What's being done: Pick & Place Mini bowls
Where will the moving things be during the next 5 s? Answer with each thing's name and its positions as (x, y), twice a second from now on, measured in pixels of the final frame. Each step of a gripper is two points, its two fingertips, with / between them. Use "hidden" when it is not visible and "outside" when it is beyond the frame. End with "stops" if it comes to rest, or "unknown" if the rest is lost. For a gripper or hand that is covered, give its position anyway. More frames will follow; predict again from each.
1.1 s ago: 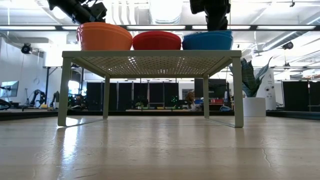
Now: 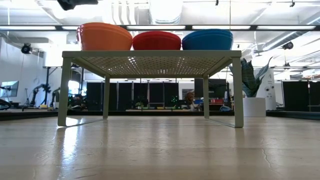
left gripper: (98, 2)/(97, 3) outside outside outside outside outside (77, 13)/(76, 15) (82, 33)/(80, 34) (82, 47)/(81, 48) stops
right gripper: outside outside outside outside outside outside outside outside (259, 8)/(260, 10) (254, 20)/(254, 22) (251, 29)/(251, 31)

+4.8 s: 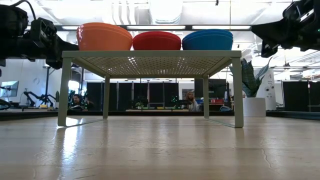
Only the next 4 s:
right gripper: (251, 28)/(251, 30) (251, 31)/(251, 33) (250, 34)/(251, 36) stops

